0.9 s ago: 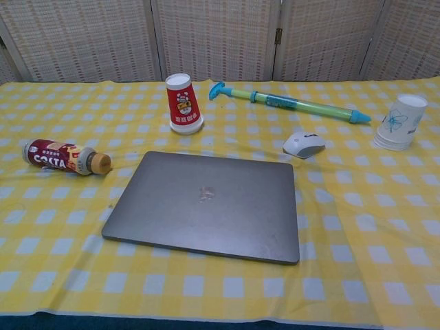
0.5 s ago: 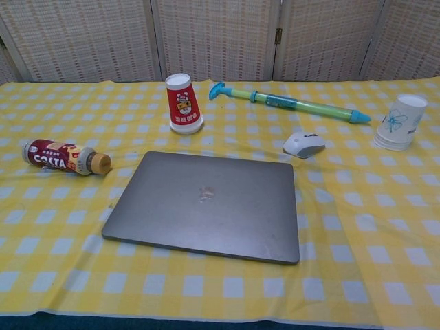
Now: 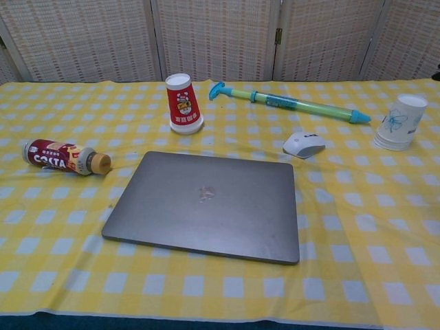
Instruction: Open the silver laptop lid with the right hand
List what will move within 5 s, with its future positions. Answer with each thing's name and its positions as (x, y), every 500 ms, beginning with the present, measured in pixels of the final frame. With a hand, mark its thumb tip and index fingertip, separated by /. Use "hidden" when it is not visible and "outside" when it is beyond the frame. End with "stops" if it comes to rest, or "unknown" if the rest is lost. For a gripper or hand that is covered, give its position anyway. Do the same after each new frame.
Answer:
silver laptop: (208, 204) (208, 204) (208, 204) (208, 204) (208, 204) (208, 204) (208, 202) (209, 198) (210, 192) (212, 186) (213, 182)
right robot hand: (439, 144)/(432, 77) (333, 190)/(280, 126) (244, 226)/(192, 172) (194, 244)/(145, 195) (186, 251)/(137, 205) (183, 254)/(135, 211) (183, 252)/(136, 208) (187, 245)/(141, 201) (187, 234)/(143, 195) (186, 216)/(145, 182) (188, 193)/(146, 158)

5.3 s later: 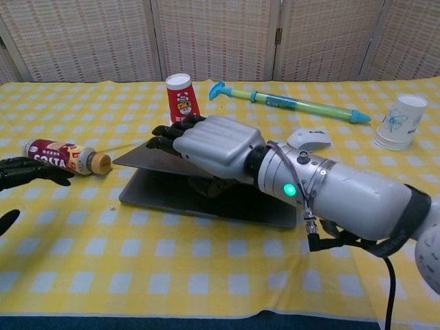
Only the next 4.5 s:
silver laptop: (213, 179) (214, 178) (214, 178) (214, 177) (216, 174) (220, 145) (222, 133) stops
left robot hand: (17, 212)/(69, 184) (77, 217)/(126, 189) (103, 220)/(146, 195) (105, 221)/(147, 199) (103, 221)/(145, 199) (102, 221)/(144, 199) (101, 221)/(143, 198) (100, 220)/(142, 197) (92, 202)/(137, 176) (36, 116)/(34, 76)
right robot hand: (190, 181)/(147, 146) (191, 176)/(149, 142) (190, 173)/(148, 139) (195, 170)/(154, 136) (212, 144)/(164, 105) (252, 96)/(208, 52) (279, 73)/(244, 31) (292, 61)/(261, 21) (281, 35)/(259, 2) outside

